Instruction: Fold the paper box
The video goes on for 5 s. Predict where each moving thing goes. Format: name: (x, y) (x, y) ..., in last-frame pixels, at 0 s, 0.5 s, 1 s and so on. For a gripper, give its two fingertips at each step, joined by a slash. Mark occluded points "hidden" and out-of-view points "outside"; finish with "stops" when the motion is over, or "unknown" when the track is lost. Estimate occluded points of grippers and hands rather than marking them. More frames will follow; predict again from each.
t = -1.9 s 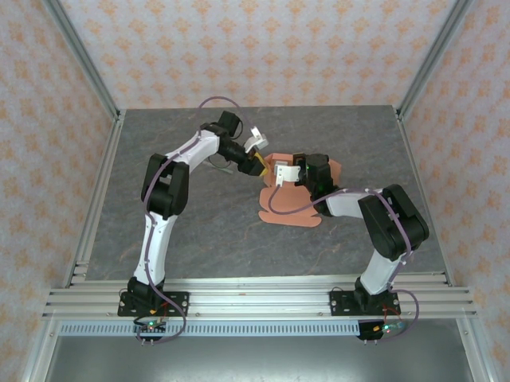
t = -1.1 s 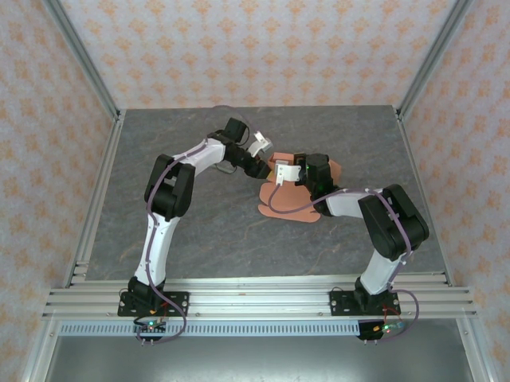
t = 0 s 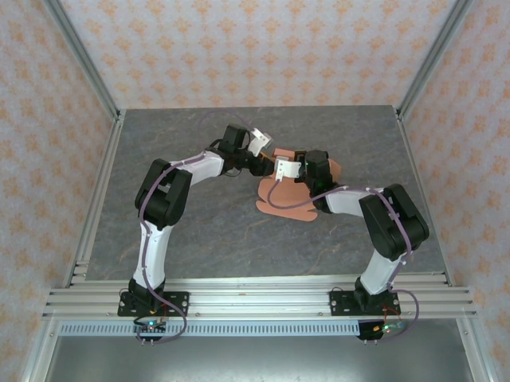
salmon pink paper box: (292, 183) (292, 184) (292, 185) (292, 185) (292, 184) (291, 184) (290, 184) (281, 180) (269, 174) (255, 178) (249, 177)
robot's left gripper: (269, 160)/(276, 166) (274, 159)/(279, 163) (271, 161)/(277, 165) (273, 161)/(276, 163) (272, 159)/(274, 160) (271, 159)/(272, 160) (270, 160)/(271, 160) (257, 157)/(258, 157) (249, 153)/(251, 153) (230, 159)/(231, 160) (220, 157)/(222, 157)
robot's right gripper: (296, 153)/(296, 153) (296, 155)/(296, 155) (295, 155)/(295, 155) (296, 155)/(296, 155) (296, 155)/(296, 155) (295, 155)/(295, 155) (294, 155)/(294, 155) (290, 160)/(294, 150) (285, 156)/(300, 140) (288, 136)/(312, 132) (262, 144)/(280, 146)

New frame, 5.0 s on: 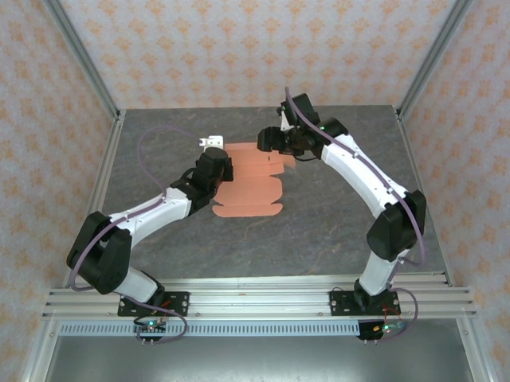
robot's right gripper: (262, 144)/(280, 146) (260, 143)/(276, 146) (261, 149)/(274, 153) (261, 146)/(269, 151) (263, 147)/(268, 150) (268, 144)/(282, 152) (272, 172)/(290, 177) (269, 168)/(288, 173) (268, 167)/(287, 172) (267, 167)/(279, 171) (262, 168)/(271, 171)

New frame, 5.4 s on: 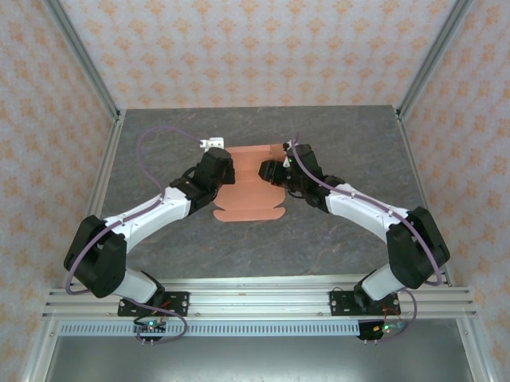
salmon pink paper box: (249, 180) (250, 179) (248, 177) (241, 174) (243, 175) (242, 174) (242, 174) (244, 173) (249, 171) (252, 170) (255, 169)
robot's right gripper: (261, 168)/(270, 171) (264, 170)/(278, 172) (281, 157)/(299, 157) (308, 142)/(323, 144) (292, 150)/(302, 148) (286, 156)/(294, 153) (278, 160)/(285, 155) (273, 161)/(279, 157) (274, 156)/(281, 152) (274, 156)/(282, 150) (277, 151)/(287, 146)

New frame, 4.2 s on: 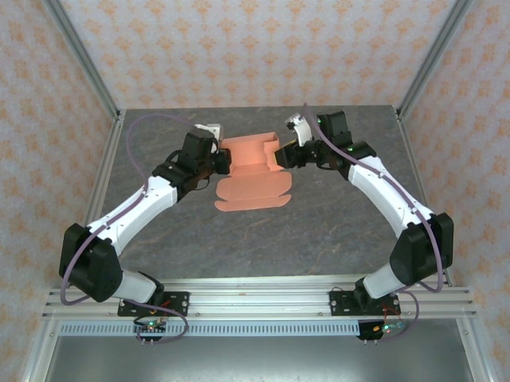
robot's right gripper: (274, 155)/(282, 150) (274, 154)/(283, 148) (277, 151)/(288, 145) (275, 157)/(288, 149) (270, 159)/(281, 153) (273, 152)/(282, 149) (276, 152)/(286, 148) (280, 151)/(285, 150) (284, 148)/(290, 147) (274, 157)/(293, 153) (280, 166)/(288, 164)

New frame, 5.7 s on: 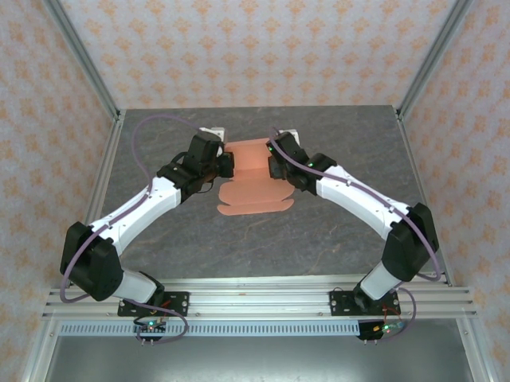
salmon pink paper box: (254, 175) (246, 185) (248, 203) (254, 200) (258, 198) (258, 198) (259, 197) (263, 195) (266, 192) (266, 189) (265, 187)
robot's left gripper: (229, 158)/(230, 158) (223, 169)/(224, 169) (230, 190)/(231, 190) (240, 188)/(245, 190) (246, 167)/(258, 172) (187, 170)/(202, 169) (219, 208)/(228, 206) (236, 194)/(243, 191) (258, 171)/(266, 169) (216, 149)/(226, 145) (199, 162)/(211, 156)
robot's right gripper: (277, 163)/(293, 161) (270, 161)/(291, 158) (289, 179)/(309, 177) (295, 187)/(315, 185) (297, 184)/(317, 184) (293, 188)/(308, 188) (285, 204)/(299, 204) (286, 207)/(300, 207) (298, 210)/(311, 209) (269, 229)/(279, 227) (254, 220)/(264, 219)

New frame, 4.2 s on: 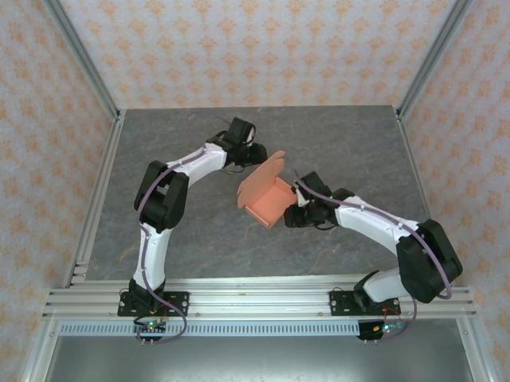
robot's left gripper: (255, 158)/(263, 156) (200, 153)/(211, 149) (202, 168)/(216, 162) (213, 165)/(225, 161) (216, 168)/(220, 167) (203, 168)/(204, 168) (234, 166)/(235, 167) (267, 196)/(268, 196) (263, 197)/(264, 199) (262, 191)/(267, 196) (245, 200)/(252, 204)
robot's right gripper: (288, 220)/(299, 219) (263, 230)/(272, 228) (254, 220)/(264, 219) (255, 219)/(266, 217) (258, 214)/(269, 211) (266, 199)/(280, 196) (301, 174)/(315, 175) (327, 178)/(341, 182) (326, 185)/(341, 189) (318, 185)/(331, 189) (295, 185)/(302, 188)

